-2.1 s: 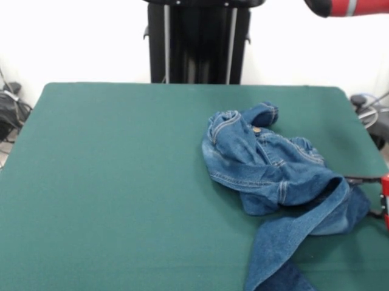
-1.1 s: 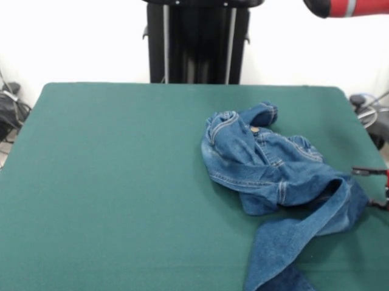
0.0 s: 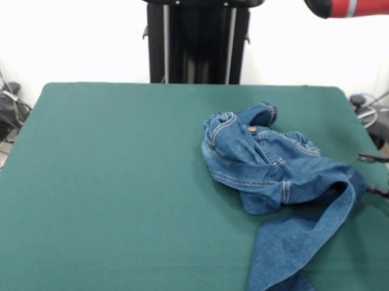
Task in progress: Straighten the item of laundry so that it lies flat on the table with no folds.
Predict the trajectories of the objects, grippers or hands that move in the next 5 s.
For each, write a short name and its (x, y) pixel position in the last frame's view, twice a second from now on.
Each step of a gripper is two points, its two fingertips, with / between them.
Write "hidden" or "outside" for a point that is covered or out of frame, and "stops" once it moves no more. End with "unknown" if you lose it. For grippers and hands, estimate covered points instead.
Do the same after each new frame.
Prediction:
gripper: (363, 181)/(363, 160) (376, 178)/(374, 157) (388, 173)/(387, 151) outside outside outside outside outside outside (386, 194)/(370, 170) (364, 181)/(347, 159)

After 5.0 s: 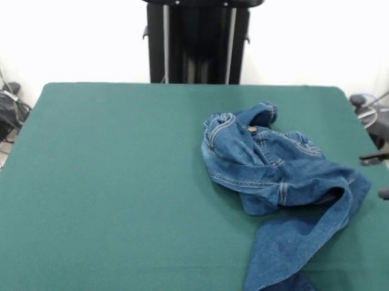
gripper: (386, 194)/(370, 170) (364, 181)/(347, 159) (339, 162)/(322, 142) (305, 157)/(285, 139) (266, 154)/(244, 138) (241, 154)/(219, 139) (220, 144)/(197, 130) (210, 105)/(188, 90) (232, 71)/(210, 58) (247, 70)/(227, 59) (242, 92)/(222, 82)

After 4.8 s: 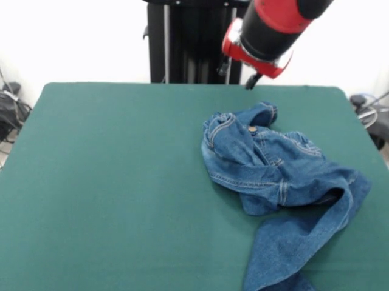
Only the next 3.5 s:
gripper: (244, 87)/(224, 77) (236, 97)/(217, 88) (237, 102)/(219, 95) (241, 101)/(223, 94) (246, 101)/(228, 95) (249, 106)/(232, 100) (255, 118)/(238, 113) (257, 130)/(240, 126)

